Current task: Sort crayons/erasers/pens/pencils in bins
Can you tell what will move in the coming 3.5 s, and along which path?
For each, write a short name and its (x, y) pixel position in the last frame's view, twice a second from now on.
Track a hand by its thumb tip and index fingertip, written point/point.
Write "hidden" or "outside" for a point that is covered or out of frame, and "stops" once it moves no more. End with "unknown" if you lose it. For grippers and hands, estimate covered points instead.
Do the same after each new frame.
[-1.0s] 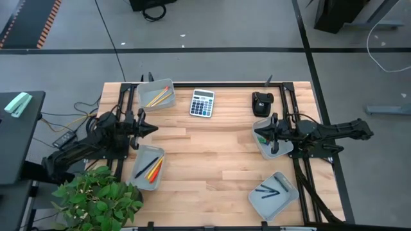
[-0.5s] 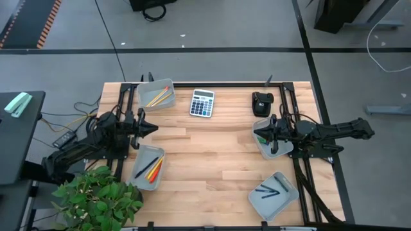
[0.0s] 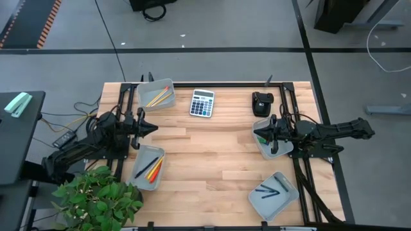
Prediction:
person's hand: outside outside outside outside outside outside (105, 11)/(101, 16) (182, 19)/(179, 24)

